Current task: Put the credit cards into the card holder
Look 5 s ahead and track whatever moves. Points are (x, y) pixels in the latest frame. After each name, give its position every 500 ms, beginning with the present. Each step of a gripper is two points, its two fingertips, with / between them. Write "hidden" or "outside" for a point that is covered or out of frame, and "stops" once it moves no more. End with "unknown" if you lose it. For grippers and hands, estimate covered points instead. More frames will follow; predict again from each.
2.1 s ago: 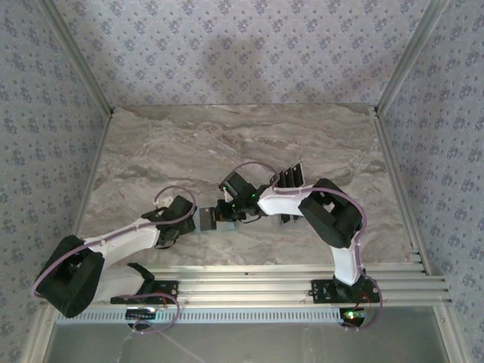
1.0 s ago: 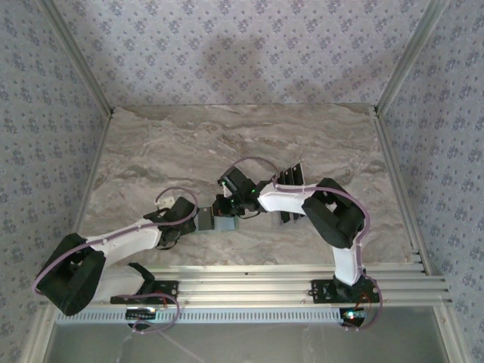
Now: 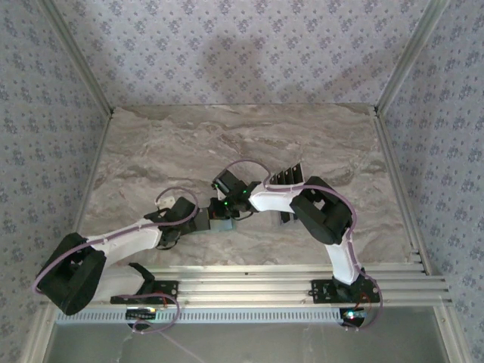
robot's left gripper: (164, 229)/(186, 222) (165, 228)/(187, 221) (166, 227)/(188, 221) (166, 227)/(188, 221) (167, 227)/(189, 220) (167, 227)/(189, 221) (167, 227)/(189, 221) (165, 222)/(190, 215) (167, 213)/(193, 206) (172, 217)/(198, 211) (176, 226)/(202, 222)
robot's right gripper: (210, 217)/(211, 217) (216, 217)/(223, 217) (220, 215)/(226, 215) (221, 216)/(221, 216) (221, 220)/(222, 220) (219, 220)/(219, 220) (217, 220)/(217, 220) (224, 198)/(232, 197) (266, 201)/(278, 198) (230, 214)/(241, 211) (221, 213)/(231, 210)

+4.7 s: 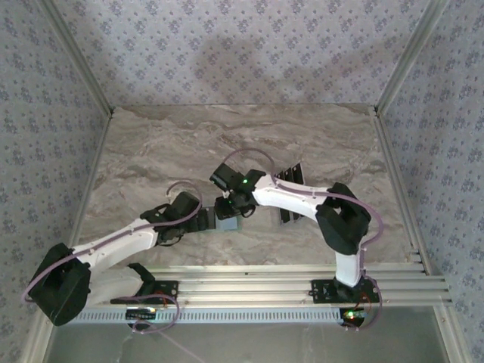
robot's left gripper: (175, 222)/(202, 218) (177, 226)/(203, 222) (178, 226)/(204, 222) (178, 226)/(204, 222) (176, 225)/(202, 220) (189, 224)/(214, 222) stops
robot's right gripper: (222, 214)/(232, 211) (223, 212)/(233, 210) (224, 216)/(234, 213) (215, 213)/(226, 213) (213, 212)/(224, 212) (211, 211)/(223, 212) (211, 211)/(222, 212) (211, 211)/(222, 212) (221, 208)/(232, 209) (221, 212)/(233, 213) (217, 213)/(229, 214)

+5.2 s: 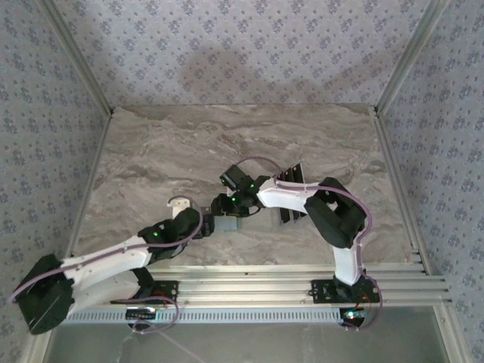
black credit card: (284, 211) (284, 211) (284, 211) (284, 211) (284, 211) (284, 211) (283, 208) (280, 203) (277, 198) (253, 202) (225, 214)
robot's left gripper: (181, 221)/(207, 218) (169, 222)/(195, 215) (168, 223)/(193, 216) (170, 225)/(196, 218) (179, 213)/(206, 209) (179, 213)/(206, 209) (180, 212)/(206, 208) (180, 212)/(206, 208) (180, 212)/(206, 208) (176, 216)/(202, 212) (171, 218)/(198, 212)
robot's right gripper: (215, 213)/(227, 214) (199, 213)/(212, 213) (199, 214)/(211, 214) (248, 190)/(263, 188) (283, 205)/(292, 202) (283, 207)/(291, 204) (283, 208)/(289, 207) (282, 208)/(285, 207) (283, 207)/(284, 207) (266, 195)/(266, 195) (228, 214)/(229, 214)

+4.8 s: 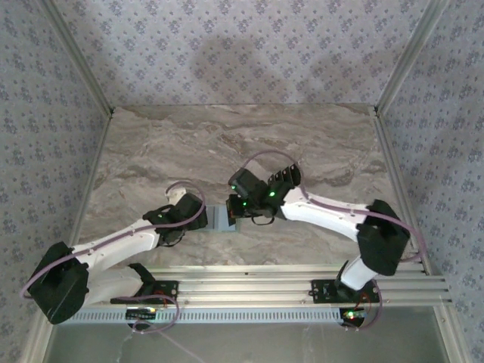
black credit card: (231, 213) (217, 216) (218, 218) (227, 216) (228, 213) (239, 213) (239, 213) (244, 211) (241, 209) (230, 206) (228, 208)
robot's left gripper: (172, 218)/(199, 213) (171, 218)/(198, 212) (171, 219)/(197, 213) (171, 219)/(198, 213) (179, 217)/(206, 214) (183, 215)/(210, 213) (182, 219)/(209, 217) stops
robot's right gripper: (233, 208)/(233, 208) (219, 210)/(219, 210) (220, 215)/(221, 215) (231, 213)/(232, 214) (230, 208)/(230, 208) (242, 209)/(242, 209) (242, 209)/(242, 209) (248, 208)/(248, 208) (240, 202)/(240, 202) (230, 203)/(230, 203) (230, 206)/(231, 206)

